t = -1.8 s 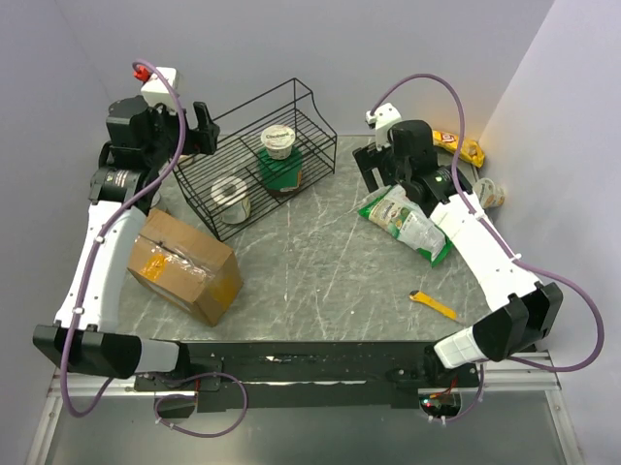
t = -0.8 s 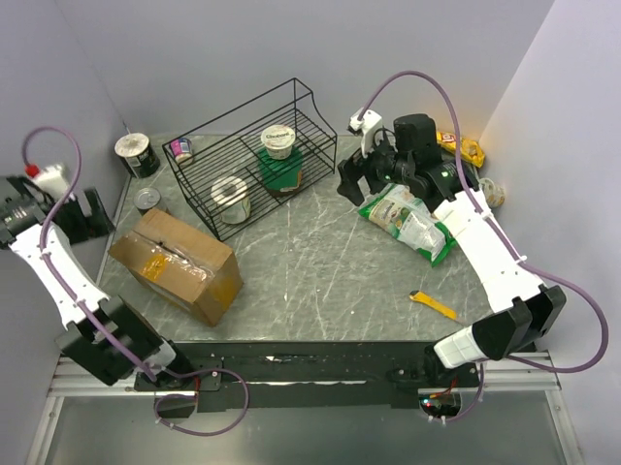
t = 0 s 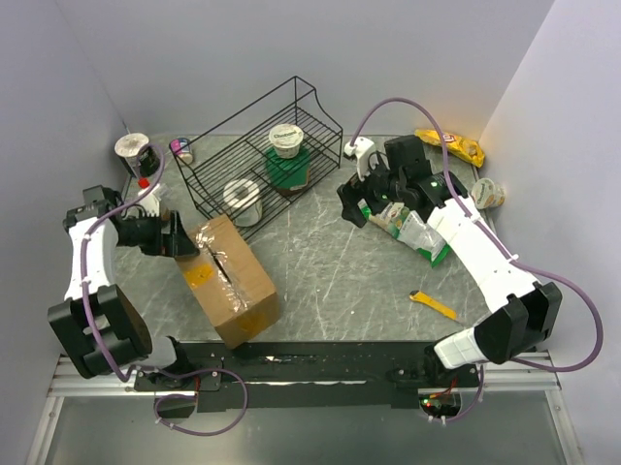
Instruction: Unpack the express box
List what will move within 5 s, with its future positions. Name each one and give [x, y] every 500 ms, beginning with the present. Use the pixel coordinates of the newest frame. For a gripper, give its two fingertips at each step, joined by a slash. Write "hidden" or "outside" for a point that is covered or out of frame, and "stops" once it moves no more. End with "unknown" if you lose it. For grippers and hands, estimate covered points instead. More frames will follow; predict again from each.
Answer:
taped cardboard box: [228, 281] [227, 284] [227, 284] [227, 284] [227, 284] [228, 284] [230, 284] [230, 284] [227, 285] [232, 261] [264, 245]
black wire rack: [262, 161] [262, 161] [262, 160] [259, 158] [251, 153] stops
white Chobani yogurt cup: [286, 139] [286, 139] [286, 139] [283, 138] [275, 134] stops
green-lidded container: [289, 171] [289, 171] [289, 170] [285, 168] [277, 164] stops
white cylindrical tub: [243, 202] [244, 202] [243, 202] [238, 199] [227, 191] [222, 187] stops
robot's left gripper: [177, 248]/[198, 251] [134, 246]/[162, 254] [125, 201]/[153, 204] [123, 201]/[157, 204] [127, 207]/[160, 207] [174, 229]/[198, 237] [187, 240]/[207, 241] [192, 239]/[211, 236] [192, 229]/[211, 226] [192, 232]/[210, 231] [223, 238]/[240, 239]
robot's right gripper: [343, 215]/[364, 192] [332, 240]/[344, 212] [299, 264]/[301, 239] [261, 207]/[263, 201] [246, 189]/[254, 179] [305, 236]/[309, 208] [293, 322]/[290, 292] [292, 262]/[296, 233] [286, 319]/[279, 291] [276, 276]/[288, 254] [323, 213]/[344, 198]

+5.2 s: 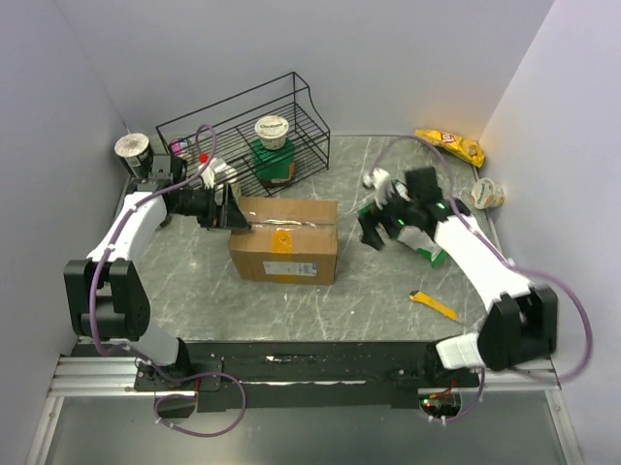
yellow utility knife: [435, 305] [435, 305] [435, 306] [425, 285] [367, 188] [344, 147] [336, 134] [323, 145] [304, 164] [301, 166] [307, 166]
robot's left gripper: [235, 226]/[250, 227] [226, 194]/[245, 199] [225, 183]/[244, 189] [226, 182]/[245, 188] [265, 170]/[280, 182] [307, 153]/[318, 170] [322, 148]/[336, 161] [331, 153]/[331, 153] [304, 176]/[304, 176] [284, 164]/[284, 164] [290, 158]/[290, 158]
robot's right gripper: [362, 240]/[379, 219] [415, 300]/[429, 279] [421, 303]/[430, 285] [418, 298]/[420, 291] [359, 169]/[365, 162] [339, 125]/[347, 122] [335, 119]/[343, 118] [336, 118]/[344, 118] [344, 151]/[368, 136] [332, 163]/[340, 165] [331, 163]/[333, 169]

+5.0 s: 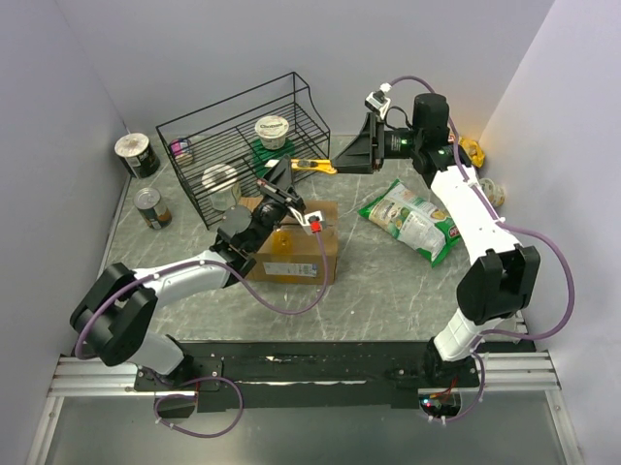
yellow utility knife: [308, 166] [308, 166] [313, 171] [318, 176] [324, 181] [322, 186] [311, 161] [317, 145] [330, 139] stops
robot's left gripper: [290, 158]/[290, 158] [291, 157]/[291, 157] [286, 151]/[293, 165] [279, 121]/[304, 162] [298, 165]/[305, 200] [301, 182]/[303, 197] [302, 191]/[302, 191] [307, 160]/[307, 160] [319, 164]/[319, 164] [324, 165]/[324, 165] [326, 166]/[326, 166]
robot's right gripper: [330, 163]/[333, 169] [322, 163]/[324, 166] [325, 164]/[325, 164] [355, 154]/[355, 152] [340, 180]/[340, 177] [335, 190]/[335, 188] [332, 185]/[335, 168] [351, 153]/[355, 130] [332, 153]/[334, 136] [323, 158]/[324, 141] [319, 163]/[319, 149]

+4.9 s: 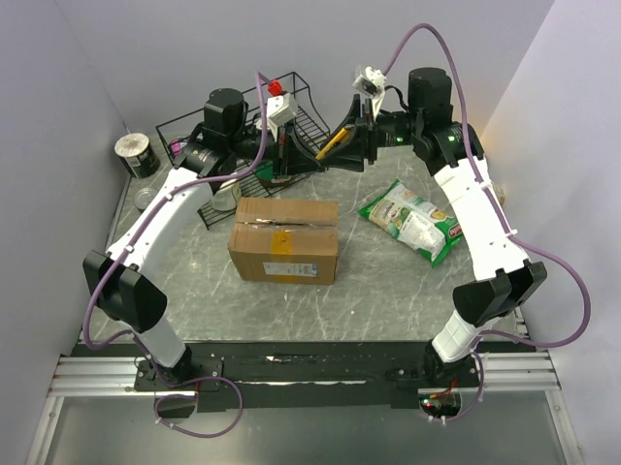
yellow utility knife: [334, 141] [333, 143] [336, 142] [339, 130] [293, 136] [266, 151] [255, 175] [261, 182] [261, 190] [261, 196] [261, 199]
robot's left gripper: [326, 166]/[326, 166] [325, 167]/[325, 167] [300, 143]/[308, 164] [230, 190]/[251, 204] [214, 211]/[237, 215] [231, 233]/[247, 235] [238, 236]/[251, 238] [221, 245]/[230, 239] [226, 242]/[232, 236] [233, 244]/[241, 239] [233, 241]/[241, 235]
robot's right gripper: [319, 162]/[319, 148] [318, 159]/[319, 151] [328, 147]/[329, 144] [332, 132]/[334, 130] [281, 136]/[283, 133] [254, 150]/[255, 147] [246, 179]/[247, 176] [252, 187]/[253, 183] [254, 197]/[254, 193] [254, 200]/[255, 197] [254, 203]/[254, 199]

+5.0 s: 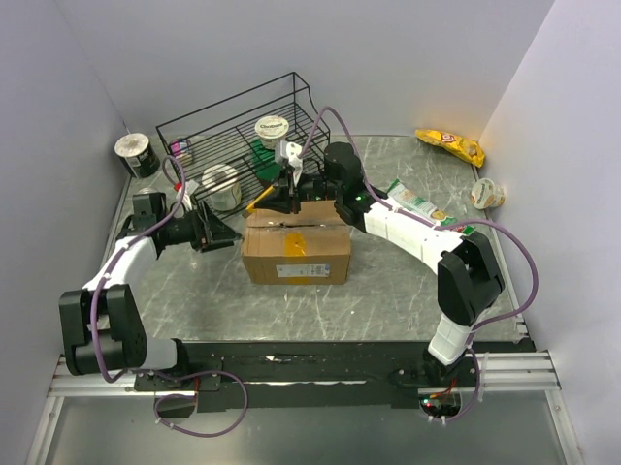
yellow utility knife: [261, 199] [262, 201] [264, 204] [263, 203] [261, 202] [261, 204] [259, 207] [261, 209] [263, 211] [271, 212] [281, 212]
robot's left gripper: [233, 242]/[241, 236] [244, 247]/[254, 242] stops
robot's right gripper: [254, 203]/[254, 199] [256, 205]/[256, 201] [257, 210]/[258, 206] [256, 207]/[256, 203] [253, 209]/[253, 205] [253, 210]/[254, 206] [251, 214]/[252, 211] [253, 214]/[254, 210] [257, 217]/[258, 213] [263, 220]/[264, 216] [275, 217]/[276, 213]

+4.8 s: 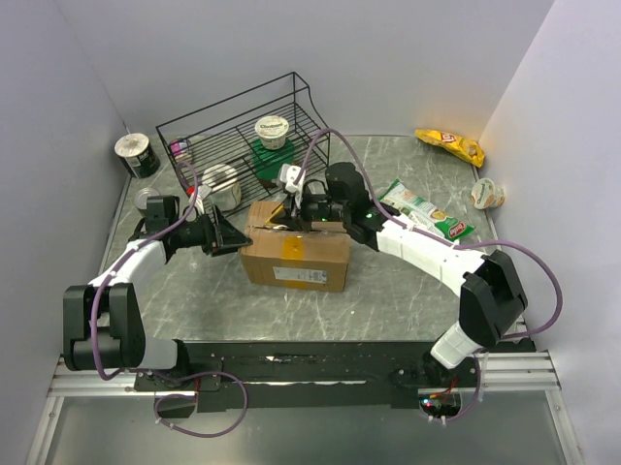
yellow utility knife: [278, 212] [288, 213] [301, 213] [317, 214] [331, 215] [337, 217] [343, 220] [351, 222] [359, 224] [381, 221] [378, 221]
robot's left gripper: [242, 247]/[250, 241] [242, 247]/[250, 241] [242, 247]/[250, 241] [242, 247]/[250, 241] [242, 247]/[250, 241] [242, 247]/[250, 240] [242, 246]/[250, 239] [242, 246]/[250, 239] [242, 246]/[250, 239] [242, 243]/[250, 237] [222, 195]/[236, 199]
robot's right gripper: [271, 218]/[272, 214] [281, 217]/[282, 213] [295, 219]/[296, 216] [309, 219]/[311, 215] [322, 221]/[323, 217] [329, 225]/[330, 221] [339, 226]/[340, 222] [344, 228]/[345, 224] [352, 230]/[353, 226] [371, 226]/[372, 223] [376, 218]/[379, 216]

